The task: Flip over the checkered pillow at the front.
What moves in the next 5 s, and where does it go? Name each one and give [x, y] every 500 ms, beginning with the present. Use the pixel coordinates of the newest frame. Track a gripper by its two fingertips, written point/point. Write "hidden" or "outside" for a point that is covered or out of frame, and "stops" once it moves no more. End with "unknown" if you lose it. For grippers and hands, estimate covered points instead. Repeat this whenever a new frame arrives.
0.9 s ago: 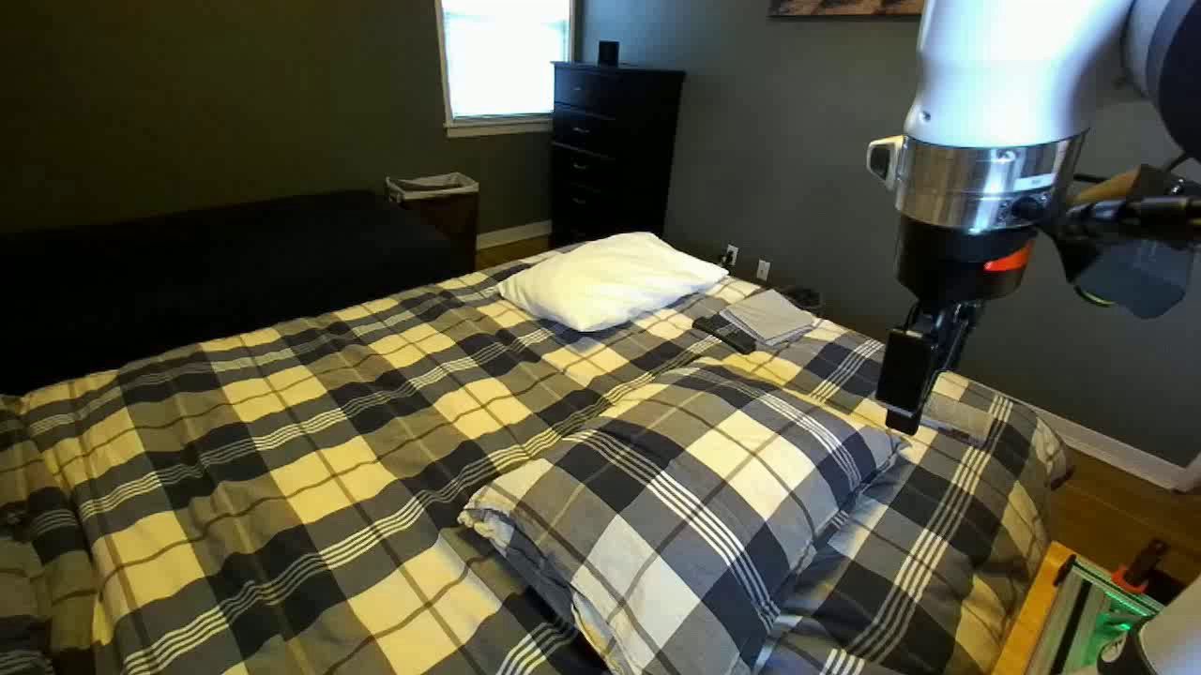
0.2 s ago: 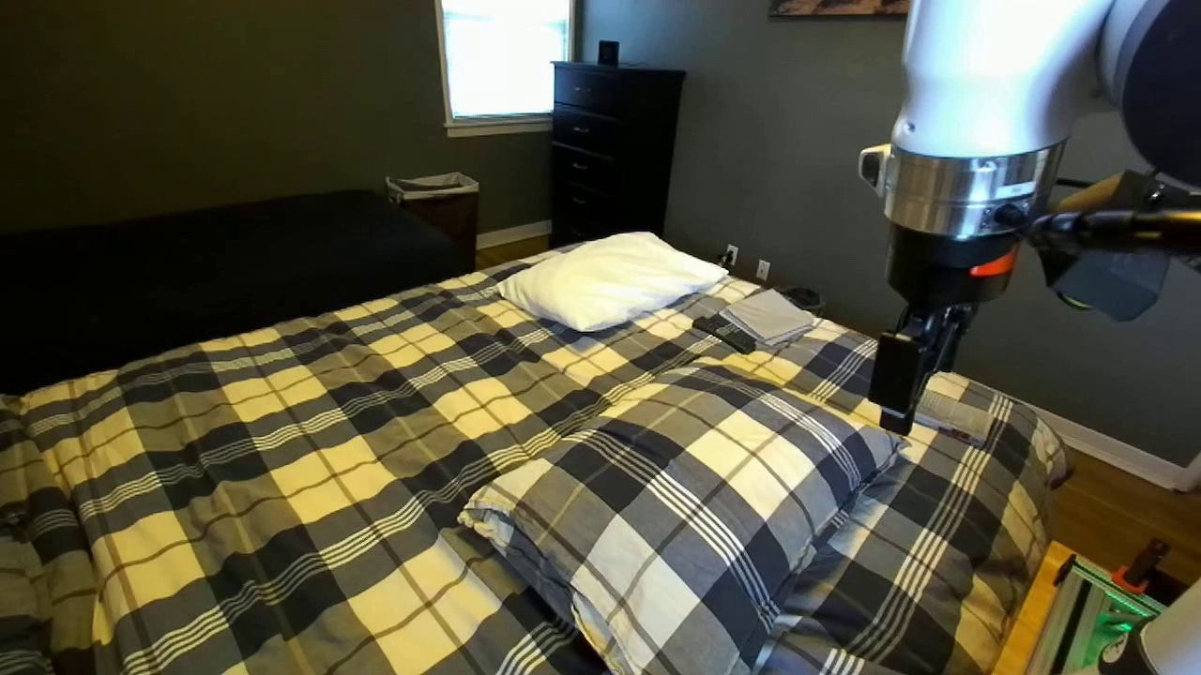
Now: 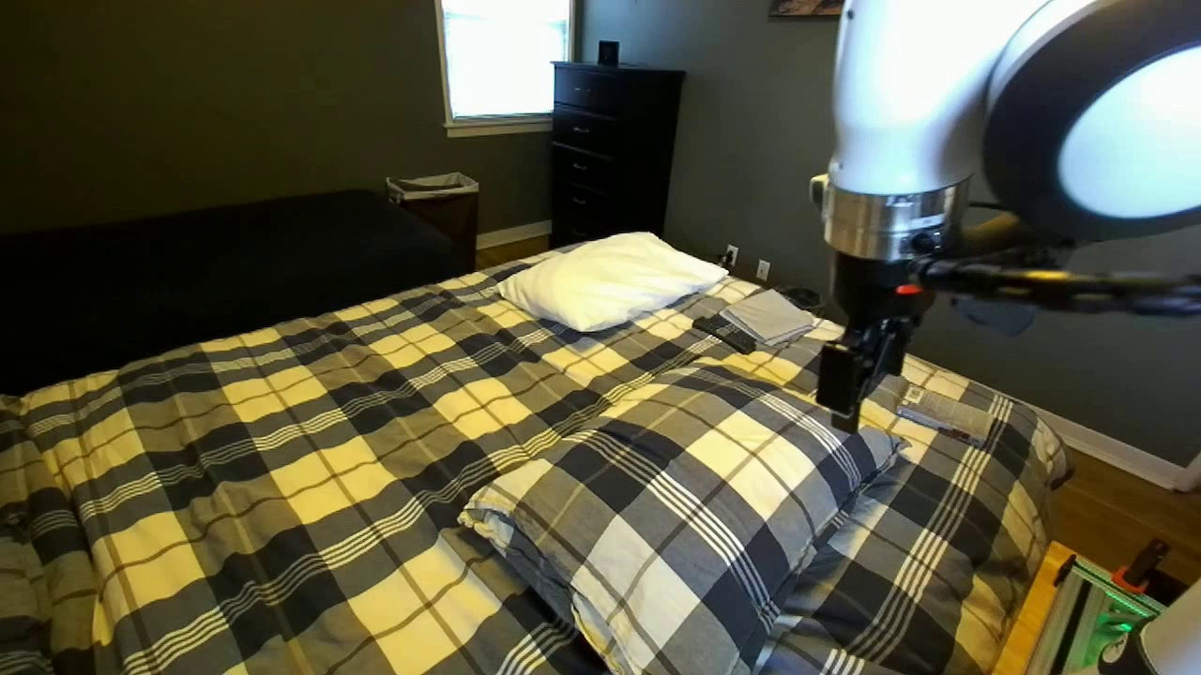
checkered pillow: [679, 506] [679, 506] [679, 506] [679, 506] [679, 506] [679, 506] [679, 506] [679, 506] [679, 506] [681, 503] [684, 483]
gripper: [884, 370]/[844, 423] [736, 420]/[700, 474] [644, 461]/[607, 517] [608, 482]/[571, 536] [607, 480]/[570, 535] [614, 494]/[575, 549] [626, 537]/[584, 593] [640, 557]/[601, 613] [639, 567]/[613, 605] [617, 567]/[611, 573] [624, 511]/[619, 514]

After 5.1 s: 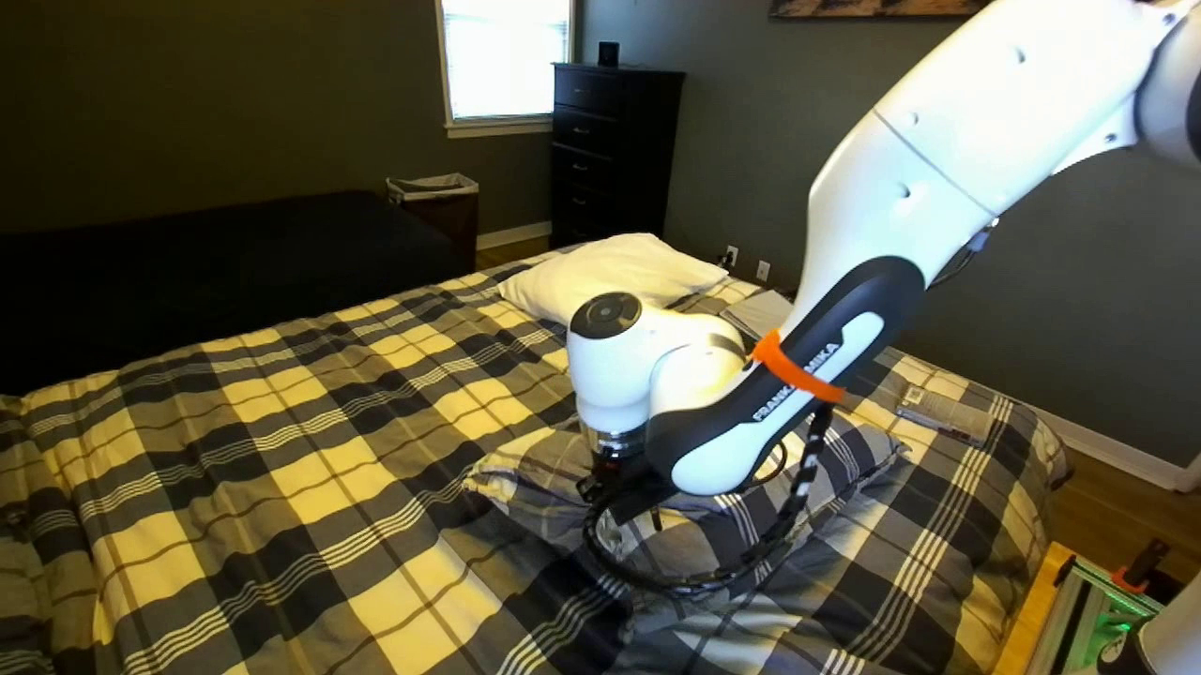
checkered pillow: [685, 480] [691, 459] [697, 437] [702, 391] [700, 360] [688, 345] [665, 332] [674, 343] [705, 363] [761, 384] [777, 438]
gripper: [629, 501]/[624, 504] [639, 485]/[634, 488] [637, 449]/[632, 451] [674, 316]/[670, 318] [690, 277]/[684, 278] [692, 226]/[686, 226] [673, 169]/[666, 169] [716, 158]/[710, 159] [741, 180]/[736, 181] [792, 148]/[761, 159] [817, 106]/[764, 127]

